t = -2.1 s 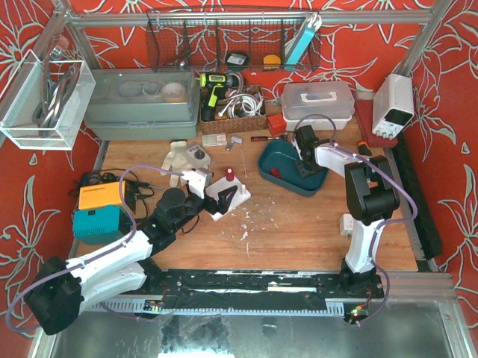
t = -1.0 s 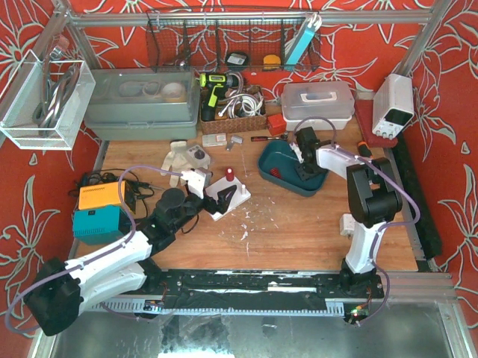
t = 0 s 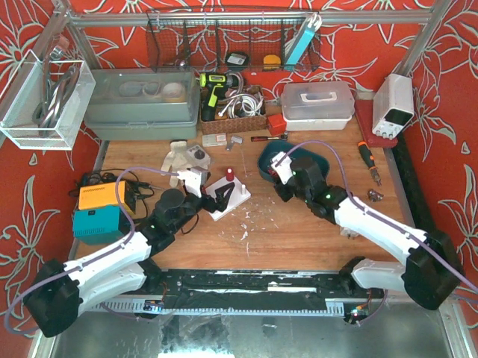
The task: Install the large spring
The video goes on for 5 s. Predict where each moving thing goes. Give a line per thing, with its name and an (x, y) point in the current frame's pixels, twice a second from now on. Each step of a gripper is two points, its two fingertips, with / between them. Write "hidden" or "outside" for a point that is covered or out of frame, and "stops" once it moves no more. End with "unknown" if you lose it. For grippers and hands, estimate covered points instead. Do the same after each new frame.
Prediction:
large red spring: (272, 172) (260, 184) (248, 193) (243, 197) (240, 196) (231, 191) (217, 198) hidden hidden hidden hidden
robot's left gripper: (210, 174)/(233, 184) (224, 178)/(239, 184) (240, 189)/(252, 194) (243, 193)/(253, 197) (247, 195)/(252, 197) (225, 185)/(232, 187) (209, 194)/(217, 195) stops
robot's right gripper: (272, 177)/(279, 171) (254, 199)/(259, 192) (245, 205)/(250, 196) (247, 202)/(252, 194) (246, 203)/(251, 195) (249, 200)/(270, 178) (258, 194)/(282, 176) stops

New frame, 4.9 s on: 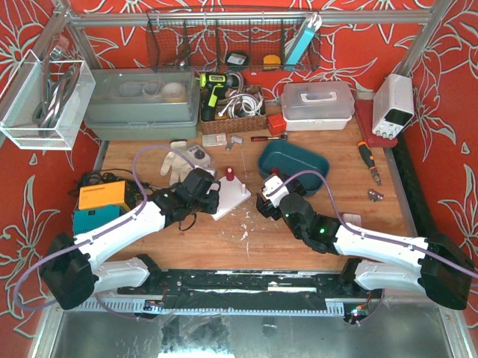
robot's left gripper: (210, 196)/(217, 198) (211, 200)/(218, 202) (208, 199)/(225, 203) (207, 175)/(233, 182) (210, 180)/(233, 191) (217, 184)/(238, 194) (217, 193)/(238, 201) (215, 185)/(240, 186) (213, 189)/(240, 192) stops
robot's right gripper: (258, 193)/(283, 175) (258, 194)/(282, 175) (258, 194)/(283, 176) (271, 182)/(298, 167) (293, 167)/(306, 162) (298, 167)/(310, 164) (292, 164)/(305, 161) (285, 174)/(297, 171) (275, 176)/(285, 174) (275, 177)/(285, 175) (278, 171)/(285, 169)

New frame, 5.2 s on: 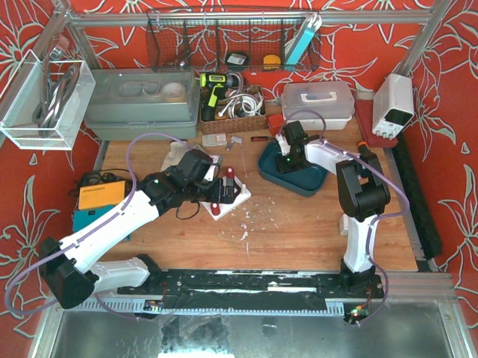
large red spring: hidden hidden hidden (277, 154) (274, 171) (272, 178) (268, 177) (258, 171) hidden hidden hidden
robot's left gripper: (213, 189)/(239, 190) (212, 187)/(239, 189) (211, 189)/(236, 187) (234, 176)/(248, 173) (259, 179)/(272, 175) (269, 183)/(277, 180) (271, 183)/(276, 181) (250, 168)/(257, 168) (239, 175)/(246, 177) (240, 183)/(247, 185) (234, 184)/(249, 188)
robot's right gripper: (278, 170)/(286, 168) (281, 168)/(288, 166) (283, 153)/(291, 150) (279, 176)/(287, 170) (272, 186)/(279, 178) (268, 187)/(274, 179) (268, 189)/(275, 181) (284, 204)/(310, 190) (295, 208)/(323, 197) stops

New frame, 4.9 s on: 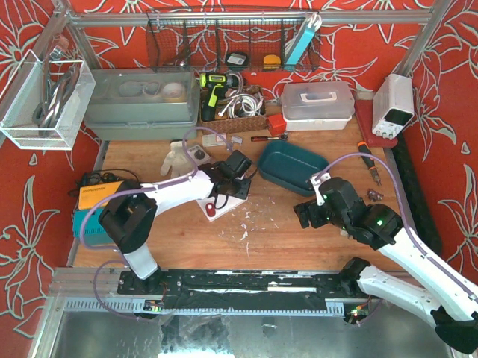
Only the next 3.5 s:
robot's left gripper: (235, 185)/(248, 189) (227, 165)/(254, 171) (197, 167)/(225, 174) (157, 170)/(185, 169) (157, 172)/(184, 171) stops
robot's right gripper: (295, 208)/(323, 197) (309, 182)/(341, 173) (333, 172)/(364, 169) (335, 176)/(363, 176) (331, 171)/(359, 172) stops

